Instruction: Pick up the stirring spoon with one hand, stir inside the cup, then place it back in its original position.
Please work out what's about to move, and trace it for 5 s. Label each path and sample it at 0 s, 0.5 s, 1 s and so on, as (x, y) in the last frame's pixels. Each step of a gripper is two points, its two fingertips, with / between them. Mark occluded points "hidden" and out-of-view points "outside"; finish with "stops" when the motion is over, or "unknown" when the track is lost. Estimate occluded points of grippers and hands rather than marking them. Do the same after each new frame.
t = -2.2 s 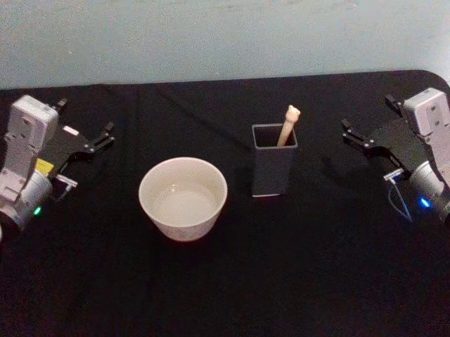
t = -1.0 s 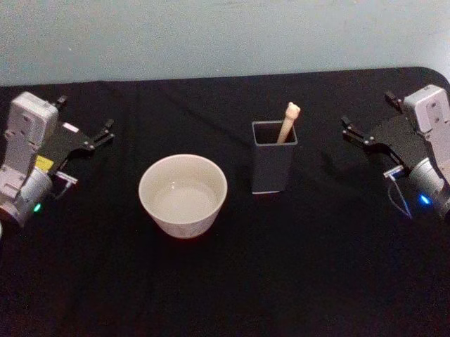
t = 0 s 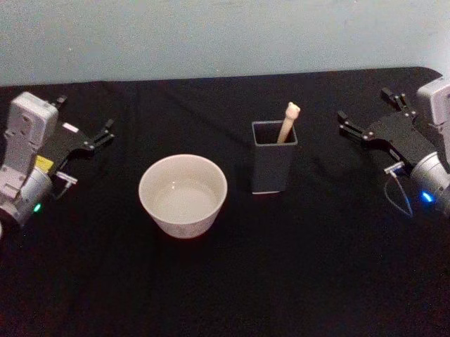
metal spoon with beige handle: (281, 138) (281, 138) (281, 138) (281, 138) (281, 138) (281, 138) (281, 138) (282, 138) (283, 137) (281, 137) (282, 123)
robot's right gripper: (342, 113)/(383, 91) (317, 124)/(353, 106) (292, 134)/(325, 114) (279, 121)/(312, 102) (271, 120)/(304, 101) (268, 121)/(300, 100) (269, 120)/(300, 100) (275, 115)/(293, 104) (282, 112)/(289, 108) (283, 112)/(289, 108) (272, 110)/(278, 105)

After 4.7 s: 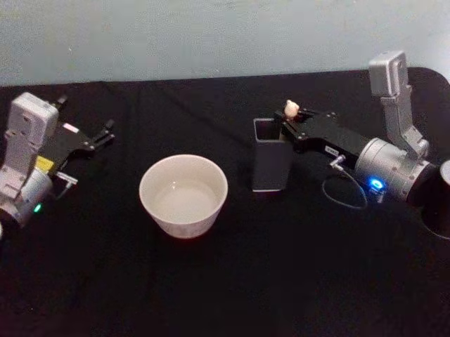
metal spoon with beige handle: (281, 138) (282, 114) (284, 90) (286, 67) (253, 84) (220, 101) (200, 138) (192, 158) (189, 162) (190, 162) (194, 165)
robot's right gripper: (279, 112)/(285, 108) (270, 103)/(276, 98) (279, 68)/(285, 62) (291, 32)/(298, 27) (262, 37)/(268, 31) (218, 68)/(223, 60) (193, 112)/(197, 104) (185, 138)/(189, 130) (180, 143)/(184, 135) (180, 144)/(184, 136) (186, 146)/(190, 138)

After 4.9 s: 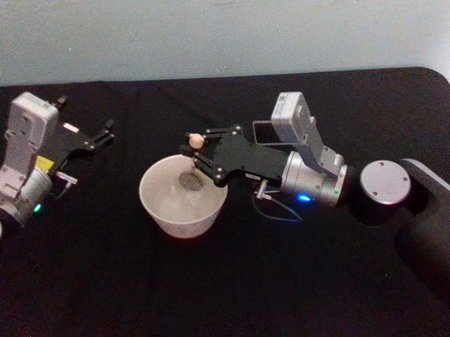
metal spoon with beige handle: (193, 164) (200, 171) (187, 182) (183, 173) (181, 164) (193, 169) (191, 180) (179, 180) (176, 174) (189, 168) (195, 168)
robot's right gripper: (184, 145)/(188, 137) (191, 155)/(194, 146) (177, 165)/(181, 156) (163, 156)/(167, 148) (171, 141)/(175, 132) (187, 148)/(191, 140) (185, 159)/(189, 151) (166, 161)/(170, 153) (162, 154)/(166, 145) (180, 141)/(184, 133) (189, 149)/(193, 141)

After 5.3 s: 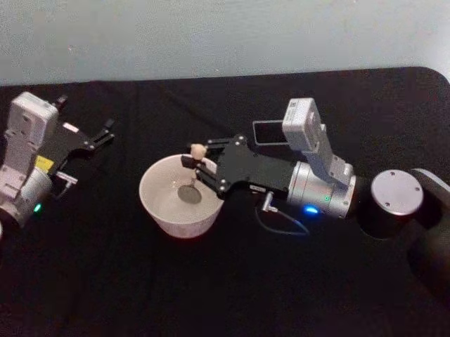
metal spoon with beige handle: (193, 175) (176, 181) (173, 172) (187, 168) (191, 160) (206, 127) (229, 90) (269, 74) (290, 83) (293, 98) (287, 109)
robot's right gripper: (184, 157)/(187, 149) (163, 164)/(167, 155) (161, 149)/(165, 141) (179, 146)/(183, 138) (182, 141)/(186, 133) (190, 100)/(194, 91) (226, 61)/(231, 52) (273, 49)/(278, 41) (298, 55)/(303, 47) (295, 73)/(300, 65) (288, 84)/(292, 76)

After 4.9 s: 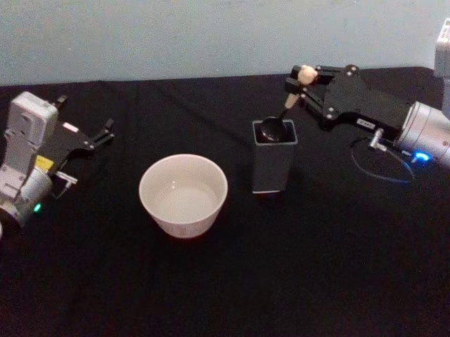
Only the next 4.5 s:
metal spoon with beige handle: (289, 103) (278, 130) (273, 146) (277, 146) (280, 147) (282, 145) (281, 142) stops
robot's right gripper: (289, 80)/(294, 73) (276, 106)/(280, 98) (269, 122)/(273, 115) (268, 124)/(272, 117) (264, 129)/(274, 111) (260, 137)/(279, 103) (263, 125)/(285, 88) (305, 68)/(342, 43) (298, 103)/(334, 82) (298, 103)/(334, 82)

